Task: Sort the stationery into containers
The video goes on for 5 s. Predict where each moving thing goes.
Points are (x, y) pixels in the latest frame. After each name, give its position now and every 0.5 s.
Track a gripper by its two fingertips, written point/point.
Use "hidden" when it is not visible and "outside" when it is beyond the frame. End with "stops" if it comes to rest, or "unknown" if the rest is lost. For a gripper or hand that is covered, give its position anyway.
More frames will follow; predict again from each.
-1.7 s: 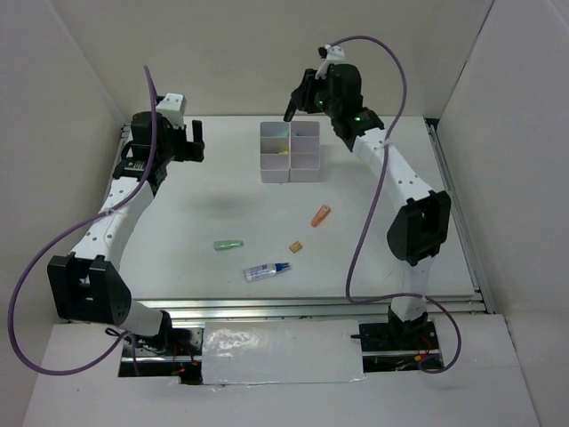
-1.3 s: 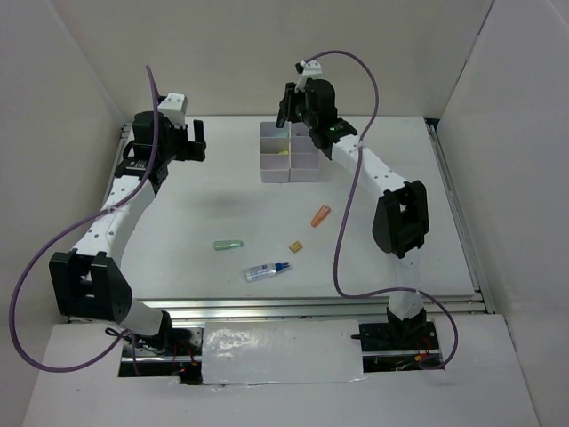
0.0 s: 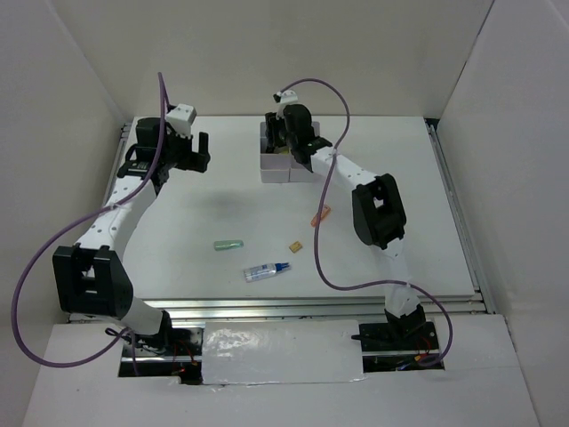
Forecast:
black highlighter with purple cap: (271, 142) (274, 151) stops
clear bottle with blue cap: (266, 271) (266, 271) (266, 271) (266, 271) (266, 271) (279, 250) (287, 197) (284, 134) (297, 128) (299, 133) (302, 141)
robot's left gripper: (181, 149)/(209, 156) (221, 174)/(238, 189) (270, 234)/(276, 257) (272, 252)/(276, 274) (271, 261)/(276, 279) (278, 260)/(279, 270) (288, 172)/(293, 181) (286, 119)/(293, 126) (297, 120)/(303, 127) (300, 125)/(307, 132) (299, 125)/(307, 134)
robot's right gripper: (266, 134)/(277, 130) (276, 117)/(294, 116) (373, 126)/(390, 131) (386, 143)/(403, 148) (389, 149)/(406, 154) (391, 150)/(406, 154) (392, 145)/(407, 150) (385, 145)/(400, 149) (373, 150)/(388, 153) (366, 153)/(381, 155) (353, 155)/(372, 155)

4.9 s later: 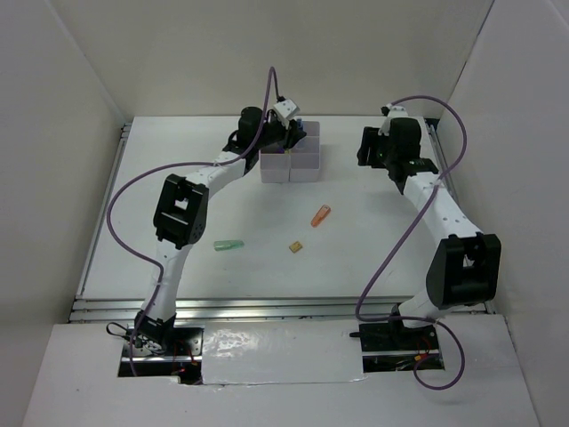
clear bottle with blue cap: (299, 136) (309, 149) (309, 149) (309, 149) (309, 149) (309, 149) hidden (309, 149) (309, 149) hidden hidden
orange translucent tube: (320, 215) (320, 215) (320, 215) (320, 215) (320, 215) (321, 214) (313, 201) (315, 153) (306, 137) (299, 147) (301, 156)
robot's left gripper: (300, 126)/(306, 133) (292, 125)/(303, 135) (218, 143)/(230, 155) (214, 186)/(227, 199) (215, 188)/(228, 200) (214, 192)/(229, 204) (214, 190)/(228, 201) (212, 193)/(229, 203) (204, 194)/(223, 206) (190, 198)/(211, 209) (189, 203)/(209, 218)
robot's right gripper: (358, 154)/(376, 154) (347, 159)/(364, 156) (321, 197)/(328, 184) (317, 216)/(313, 198) (325, 225)/(316, 208) (319, 224)/(309, 213) (306, 205)/(304, 200) (311, 147)/(315, 143) (300, 130)/(305, 129) (296, 142)/(301, 141) (300, 147)/(306, 146)

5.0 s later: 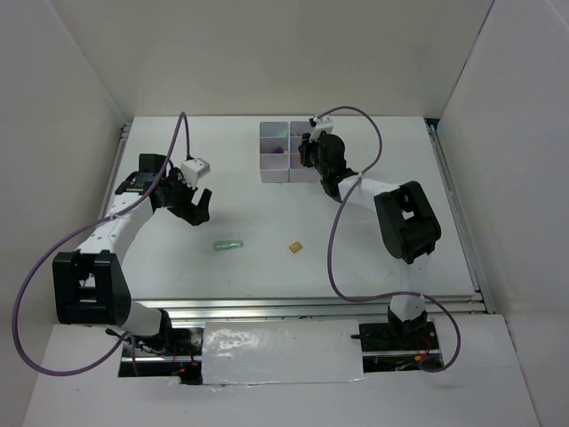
orange translucent tube: (301, 157) (305, 163) (310, 165) stops
green translucent tube: (229, 245) (229, 245) (229, 245) (229, 245) (236, 235) (276, 169) (295, 149) (299, 155) (300, 156) hidden hidden
robot's left gripper: (189, 203)/(209, 218) (201, 210)/(215, 230) (230, 224)/(238, 245) (231, 237)/(237, 255) (239, 237)/(241, 244) (280, 145)/(284, 151) (298, 142)/(301, 147) (302, 145)/(306, 150) (301, 139)/(310, 153) (289, 160)/(296, 180) (278, 240)/(287, 256)
robot's right gripper: (300, 147)/(306, 146) (297, 150)/(309, 148) (340, 113)/(353, 113) (362, 137)/(375, 138) (370, 136)/(383, 137) (384, 138)/(397, 139) (389, 138)/(402, 139) (389, 138)/(402, 139) (388, 138)/(401, 139) (381, 149)/(393, 149) (377, 165)/(388, 165)

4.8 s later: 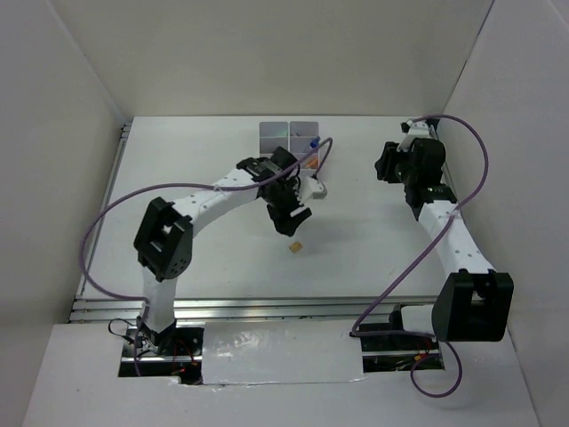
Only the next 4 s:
robot's left gripper: (285, 217)/(292, 235) (283, 234)/(293, 250) (291, 246)/(299, 259) (293, 245)/(297, 250) (267, 151)/(273, 154) (269, 153)/(274, 157) (270, 154)/(276, 157) (265, 159)/(278, 167) (243, 129)/(267, 141)
robot's right gripper: (377, 164)/(388, 163) (378, 169)/(390, 169) (383, 175)/(394, 175) (386, 179)/(398, 179) (384, 177)/(395, 177) (379, 163)/(391, 164) (377, 160)/(389, 160) (375, 159)/(387, 159) (376, 159)/(392, 158)

